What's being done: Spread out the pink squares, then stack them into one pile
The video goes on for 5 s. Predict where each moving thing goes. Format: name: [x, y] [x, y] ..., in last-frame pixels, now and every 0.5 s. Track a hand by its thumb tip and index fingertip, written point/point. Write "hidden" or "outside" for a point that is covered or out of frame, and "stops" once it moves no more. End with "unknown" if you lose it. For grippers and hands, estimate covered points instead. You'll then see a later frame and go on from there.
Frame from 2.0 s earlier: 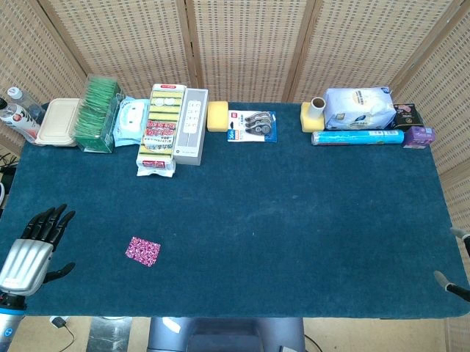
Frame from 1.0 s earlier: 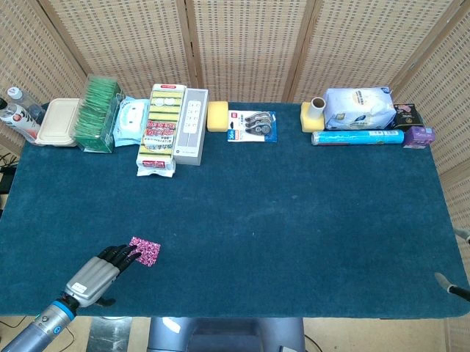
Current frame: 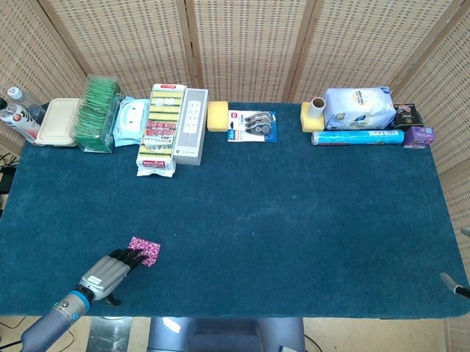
pink patterned card: [143, 252] [151, 246] [156, 243] [167, 235] [174, 232] stops
pink patterned card: hidden [144, 251] [144, 250] [144, 250] [144, 250] [144, 250] [144, 250] [144, 250] [144, 250] [143, 245] [137, 229]
left robot hand: [120, 303]/[148, 257] [128, 299]/[156, 254] [137, 293]/[162, 248] [148, 285]/[173, 241] [155, 280]/[181, 237] [158, 280]/[186, 237] [149, 285]/[178, 242] [129, 298]/[159, 252] [120, 303]/[149, 256] [121, 297]/[147, 251] [120, 281]/[142, 236]

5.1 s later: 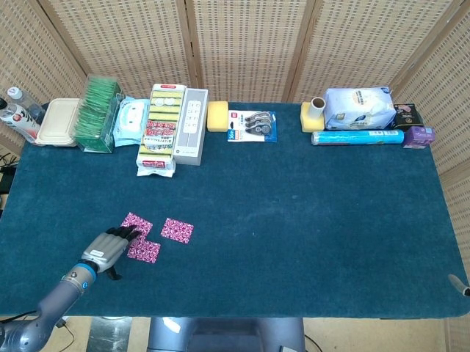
pink patterned card: [136, 226] [134, 213] stops
left robot hand: [120, 277]/[141, 232] [121, 262]/[138, 216] [126, 265]/[144, 218] [132, 269]/[147, 228] [137, 269]/[149, 234] [140, 267]/[149, 236] [140, 263]/[148, 238] stops

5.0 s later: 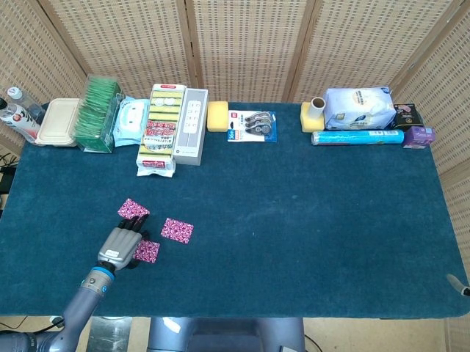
pink patterned card: [144, 250] [143, 249] [152, 241] [167, 233] [178, 231] [177, 229] [179, 225] stops
left robot hand: [138, 262]/[148, 239] [137, 260]/[147, 237] [146, 252]/[156, 229] [161, 243]/[171, 221] [172, 242]/[182, 220] [171, 241]/[182, 218] [172, 241]/[184, 214] [175, 244]/[184, 214] [165, 238]/[175, 207] [134, 224]/[145, 196] [124, 226]/[138, 200]

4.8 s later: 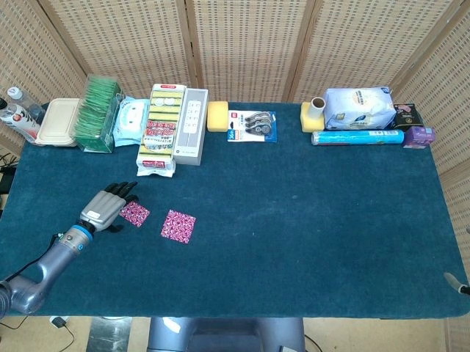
pink patterned card: [134, 213] [134, 213] [134, 213] [132, 214] [137, 213] [162, 216] [177, 222] [179, 224] [180, 223] [180, 224] [178, 227]
left robot hand: [123, 227]/[137, 200] [126, 225]/[140, 200] [128, 224]/[140, 201] [128, 223]/[139, 204] [133, 222]/[143, 203] [159, 226]/[171, 206] [174, 234]/[187, 211] [175, 235]/[187, 212] [175, 236]/[187, 210] [173, 237]/[185, 211] [168, 242]/[181, 214]

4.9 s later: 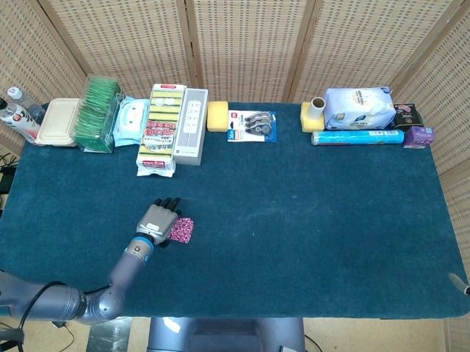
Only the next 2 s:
left robot hand: [168, 243]/[181, 214] [169, 239]/[181, 212] [178, 243]/[191, 216] [176, 243]/[189, 216] [169, 236]/[188, 197]

